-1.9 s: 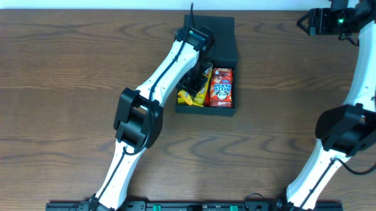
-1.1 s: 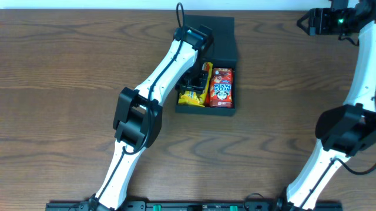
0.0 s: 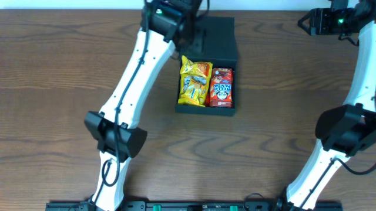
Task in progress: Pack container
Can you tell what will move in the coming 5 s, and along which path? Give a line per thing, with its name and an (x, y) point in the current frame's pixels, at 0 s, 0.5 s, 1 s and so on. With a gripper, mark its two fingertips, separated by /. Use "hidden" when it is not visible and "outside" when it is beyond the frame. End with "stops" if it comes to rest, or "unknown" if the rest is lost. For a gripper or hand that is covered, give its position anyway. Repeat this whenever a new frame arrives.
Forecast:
dark green box with hinged lid: (207, 66) (207, 66) (207, 66) (207, 66) (205, 65) (205, 64) (207, 61) (210, 57) stops
robot's left gripper: (179, 41)/(198, 42) (153, 24)/(154, 23) (164, 44)/(165, 43) (170, 46)/(170, 45) (172, 47)/(173, 47) (178, 45)/(178, 45) (181, 42)/(181, 42) (186, 37)/(186, 37) (187, 28)/(188, 28) (188, 18)/(188, 18) (187, 14)/(188, 14)
robot's right gripper: (299, 22)/(314, 22) (273, 31)/(273, 31) (247, 50)/(247, 50) (234, 54)/(234, 54) (228, 55)/(228, 55) (228, 55)/(228, 55) (229, 51)/(229, 51) (234, 44)/(234, 44) (237, 28)/(237, 28) (234, 27)/(234, 27) (230, 20)/(230, 20)

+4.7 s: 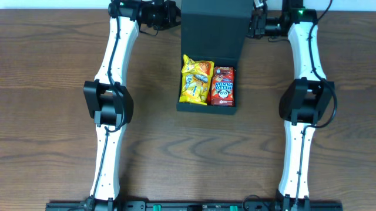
dark green box with hinged lid: (210, 56) (210, 56) (210, 55) (210, 59) (209, 77) (208, 86) stops
robot's left gripper: (188, 18)/(188, 18) (187, 18)/(187, 18) (188, 30)/(188, 30) (188, 33)/(188, 33) (187, 21)/(187, 21) (188, 37)/(188, 37) (203, 63)/(203, 63) (205, 72)/(206, 72) (212, 85)/(212, 85) (214, 88)/(214, 89) (214, 88)/(214, 89)
robot's right gripper: (230, 26)/(230, 26) (230, 19)/(230, 19) (221, 25)/(221, 25) (228, 21)/(228, 21) (235, 10)/(235, 10) (253, 22)/(253, 22) (273, 37)/(273, 37) (268, 81)/(268, 81) (232, 115)/(232, 115) (222, 119)/(222, 119) (214, 115)/(214, 115)

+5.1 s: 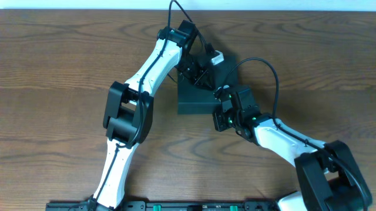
robot's left gripper: (214, 89)/(214, 89) (213, 88)/(213, 89) (193, 46)/(193, 46) (144, 21)/(145, 21) (113, 24)/(137, 22) (113, 25)/(137, 22) (97, 29)/(127, 29) (77, 32)/(121, 41) (46, 83)/(93, 85) (53, 130)/(91, 120) (74, 147)/(103, 135)
robot's right gripper: (214, 115)/(214, 115) (213, 113)/(213, 113) (257, 76)/(257, 76) (268, 80)/(278, 81) (260, 74)/(288, 77) stops

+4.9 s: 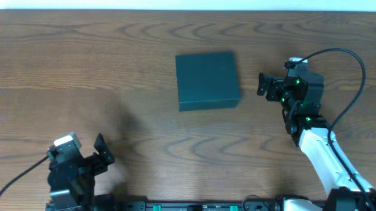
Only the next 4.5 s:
robot's left gripper: (70, 145)/(101, 134) (81, 150)/(108, 138) (85, 150)/(111, 138) (91, 150)/(117, 140) stops
robot's right gripper: (260, 74)/(288, 77) (260, 74)/(288, 77) (260, 74)/(288, 77) (260, 74)/(288, 77) (260, 74)/(288, 77) (263, 94)/(294, 95) (276, 120)/(312, 118) (265, 130)/(297, 128) (260, 131)/(290, 128) (259, 131)/(290, 128)

